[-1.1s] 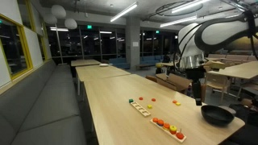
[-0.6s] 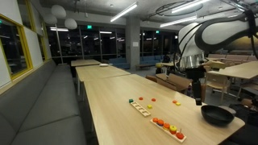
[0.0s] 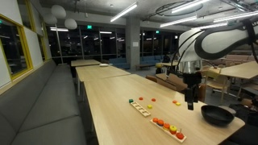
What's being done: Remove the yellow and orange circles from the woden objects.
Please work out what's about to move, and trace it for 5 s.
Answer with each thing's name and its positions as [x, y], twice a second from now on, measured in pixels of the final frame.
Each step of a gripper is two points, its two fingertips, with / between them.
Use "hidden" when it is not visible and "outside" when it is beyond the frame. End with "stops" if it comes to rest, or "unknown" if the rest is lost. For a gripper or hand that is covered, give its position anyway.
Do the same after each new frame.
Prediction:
gripper: [196, 102]/[191, 109] [191, 110]/[181, 116] [183, 113]/[171, 118] [181, 118]/[169, 122] [182, 122]/[170, 126] [183, 125]/[172, 130] [183, 126]/[171, 131] [181, 126]/[169, 131] stops

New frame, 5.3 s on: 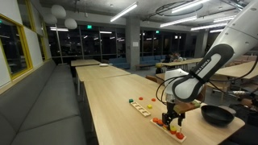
yellow ring: [173, 128] [174, 126] [174, 122] [174, 117] [176, 115] [178, 118] stops
orange ring: [173, 130] [174, 128] [174, 124] [174, 119] [176, 117] [178, 120] stops
gripper: [179, 125]/[169, 129] [176, 127]/[171, 129] [175, 123]/[170, 125] [175, 118]/[169, 119] [178, 115]/[173, 116] [180, 119]/[175, 120] [180, 118]/[173, 119] [179, 111]/[167, 112] [179, 100]/[168, 102] [189, 91]/[180, 94] [197, 88]/[191, 90]

